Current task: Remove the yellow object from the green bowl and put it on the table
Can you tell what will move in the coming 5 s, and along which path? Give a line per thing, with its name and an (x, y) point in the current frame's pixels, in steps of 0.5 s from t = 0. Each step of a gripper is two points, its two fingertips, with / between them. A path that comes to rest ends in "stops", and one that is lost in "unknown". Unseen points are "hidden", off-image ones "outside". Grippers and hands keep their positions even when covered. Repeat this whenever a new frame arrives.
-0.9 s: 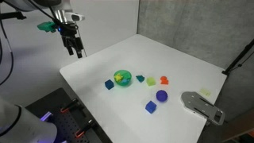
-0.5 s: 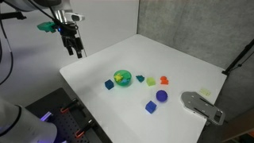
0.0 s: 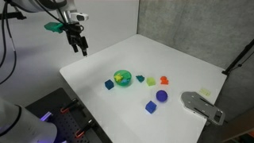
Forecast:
yellow spiky toy: (118, 77) (118, 77) (118, 77) (118, 77) (118, 77) (118, 77) (118, 77) (118, 77) (118, 77) (119, 74) (120, 68)
gripper: (85, 56)/(77, 53) (98, 56)/(90, 52) (112, 60)/(105, 56) (119, 70)/(113, 65) (121, 73)/(115, 69) (122, 75)/(117, 71) (121, 76)/(118, 73) (120, 76)/(117, 73) (119, 75)/(118, 75) (120, 72)/(119, 71) (121, 66)/(120, 65)

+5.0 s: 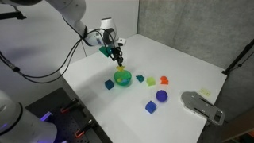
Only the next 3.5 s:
yellow spiky toy: (120, 68) (128, 72) (134, 80) (134, 98) (145, 97) stops
gripper: (121, 66)/(120, 65) (128, 67)/(127, 66) (136, 77)/(135, 76) (136, 89)/(134, 87) (135, 85)/(131, 80) (127, 73)/(121, 68) (117, 67)/(109, 61) (112, 59)/(102, 53)

